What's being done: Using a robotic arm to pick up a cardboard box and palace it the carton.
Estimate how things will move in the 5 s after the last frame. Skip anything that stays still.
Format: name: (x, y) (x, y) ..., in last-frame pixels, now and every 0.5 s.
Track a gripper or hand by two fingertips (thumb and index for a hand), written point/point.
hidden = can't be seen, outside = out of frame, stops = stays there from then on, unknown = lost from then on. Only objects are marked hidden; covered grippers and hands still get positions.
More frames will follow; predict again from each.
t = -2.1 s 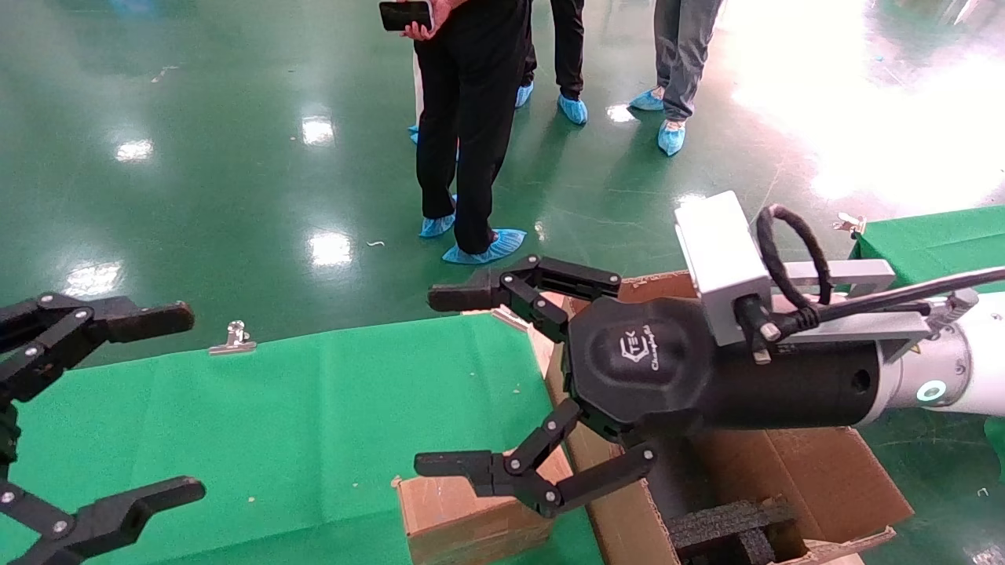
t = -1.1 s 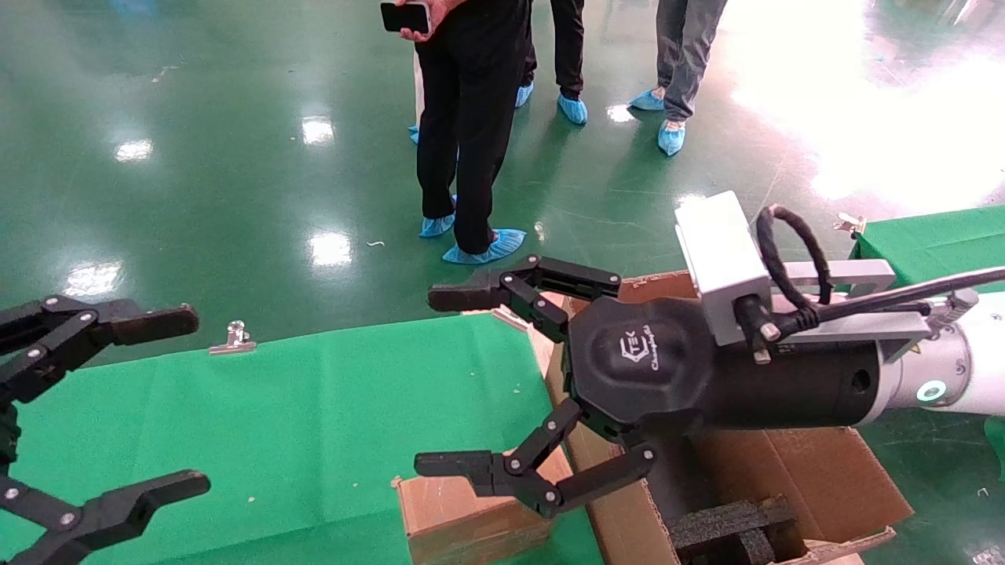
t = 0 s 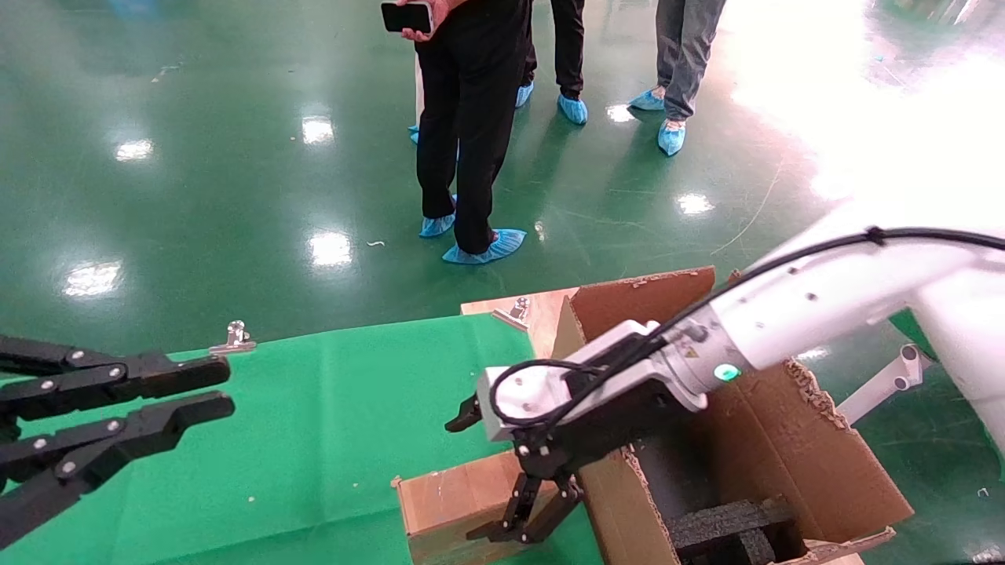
small cardboard box: (484, 508) (484, 508) (484, 508) (484, 508) (484, 508) (476, 503) (484, 415) (534, 308) (689, 315) (770, 374) (781, 392)
black smartphone: (407, 17) (408, 19) (440, 58) (479, 86) (477, 86) (489, 90) (483, 84) (465, 69) (435, 37) (408, 9) (408, 15)
human hand on the right: (424, 2)/(427, 39) (426, 3)/(429, 41) (429, 46)/(437, 77) (466, 75)/(482, 104) (463, 75)/(479, 104) (476, 79)/(491, 108) (472, 73)/(484, 102) (456, 58)/(465, 88) (428, 29)/(432, 54) (399, 6)/(411, 26) (399, 12)/(410, 31)
human hand on the left: outside outside (383, 6)/(391, 14) outside outside outside outside (395, 10)/(403, 20) (426, 8)/(433, 14) outside outside
robot's left gripper: (103, 450)/(100, 396) (106, 427)/(105, 416) (106, 430)/(105, 413) (99, 459)/(96, 389) (76, 503)/(72, 363) (61, 521)/(60, 355) stops
robot's right gripper: (467, 526)/(452, 437) (495, 519)/(469, 443) (513, 529)/(479, 458) (511, 528)/(479, 461) (501, 519)/(479, 472) (488, 499)/(478, 476) (485, 389)/(478, 372) (560, 289)/(554, 272) (725, 302)/(722, 287) (786, 358)/(787, 345) (807, 391)/(814, 382)

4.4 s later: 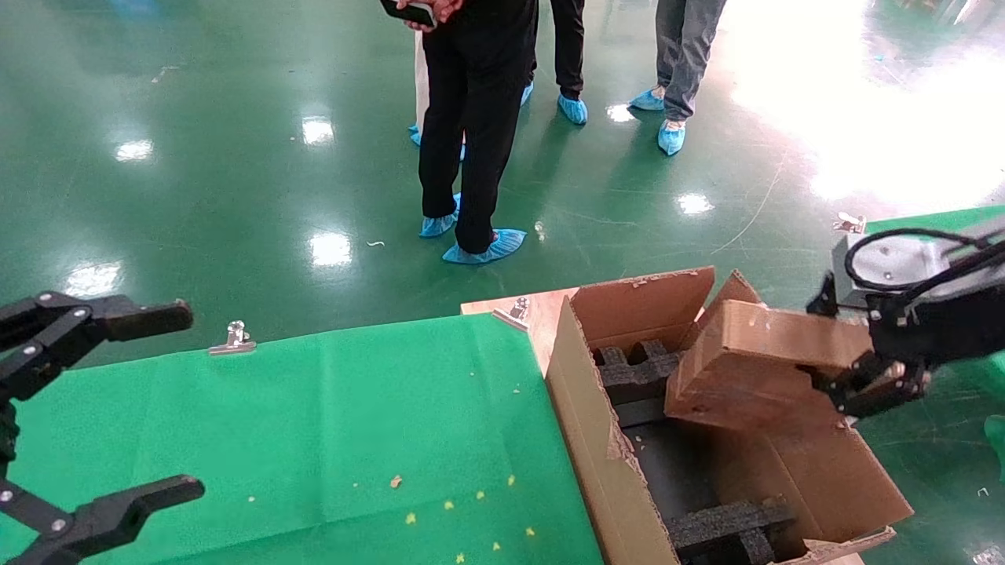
small cardboard box: (768, 370) (779, 388) (790, 406) (801, 424) (790, 402) (779, 380) (767, 391) (752, 407) (747, 421) (746, 433) (743, 444)
black smartphone: (408, 8) (408, 14) (407, 19) (407, 25) (407, 21) (408, 17) (407, 26) stops
human hand on the right: (399, 5)/(411, 25) (399, 10)/(410, 30) (399, 16)/(409, 35) (399, 22)/(408, 39) (398, 17)/(410, 35) (397, 13)/(411, 30) (399, 23)/(408, 40) stops
robot's right gripper: (783, 350)/(783, 336) (801, 385)/(807, 376) (823, 401)/(831, 394) (811, 397)/(819, 393) (804, 381)/(814, 378) (785, 356)/(794, 353) (772, 354)/(780, 351) (747, 373)/(755, 370) (739, 393)/(747, 390) (741, 422)/(748, 419) (738, 438)/(746, 434)

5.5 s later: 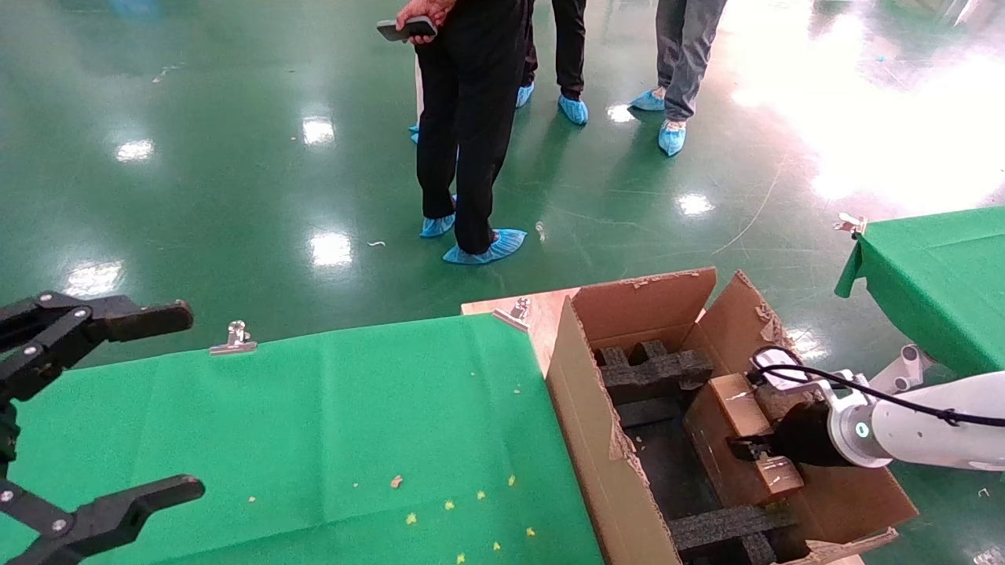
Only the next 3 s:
small cardboard box: (741, 444) (714, 446) stops
robot's right gripper: (736, 437)/(750, 431) (729, 419)/(760, 405) (666, 342)/(707, 317) (556, 340)/(594, 301) (527, 356)/(563, 312) (483, 371)/(517, 320) (434, 390)/(464, 325)

